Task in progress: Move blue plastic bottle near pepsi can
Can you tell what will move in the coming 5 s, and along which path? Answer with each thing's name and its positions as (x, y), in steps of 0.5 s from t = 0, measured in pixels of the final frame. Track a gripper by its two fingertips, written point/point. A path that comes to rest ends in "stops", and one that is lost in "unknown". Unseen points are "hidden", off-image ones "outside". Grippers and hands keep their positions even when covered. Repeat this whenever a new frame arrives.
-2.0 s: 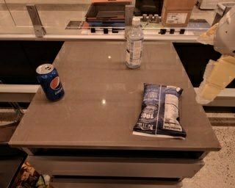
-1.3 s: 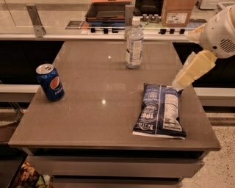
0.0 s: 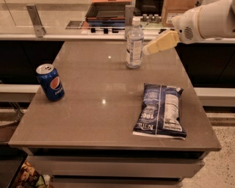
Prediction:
clear plastic bottle with white cap: (135, 45) (135, 45) (135, 45) (135, 45) (135, 45) (135, 45) (133, 45) (132, 46) (131, 46) (130, 45) (127, 42)
robot gripper with yellow fingers: (145, 51)/(171, 20) (136, 52)/(164, 25) (134, 52)/(161, 28) (131, 52)/(157, 32) (127, 52)/(151, 34) (122, 50)/(144, 33) (121, 46)/(138, 34) (121, 43)/(131, 35) (121, 42)/(129, 35) (121, 41)/(128, 35) (118, 39)/(126, 32)

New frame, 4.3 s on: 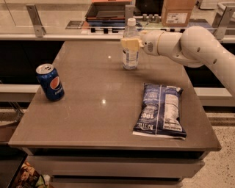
clear plastic bottle with white cap: (131, 46) (128, 43) (124, 40) (116, 42) (106, 46) (97, 52) (90, 57) (86, 61) (83, 66) (79, 73) (75, 76)
robot gripper with yellow fingers: (122, 42)/(129, 36) (119, 40)/(127, 33) (113, 37)/(122, 28) (105, 39)/(114, 30) (93, 44)/(103, 34) (83, 49)/(94, 39) (75, 54)/(86, 44) (71, 58)/(82, 47) (68, 64)/(78, 53) (64, 71)/(74, 60) (59, 75)/(70, 64)

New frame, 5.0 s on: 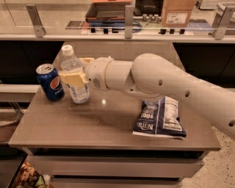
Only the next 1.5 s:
robot gripper with yellow fingers: (59, 75)/(70, 64) (59, 75)/(69, 64) (55, 82)/(74, 62) (51, 88)/(78, 59)

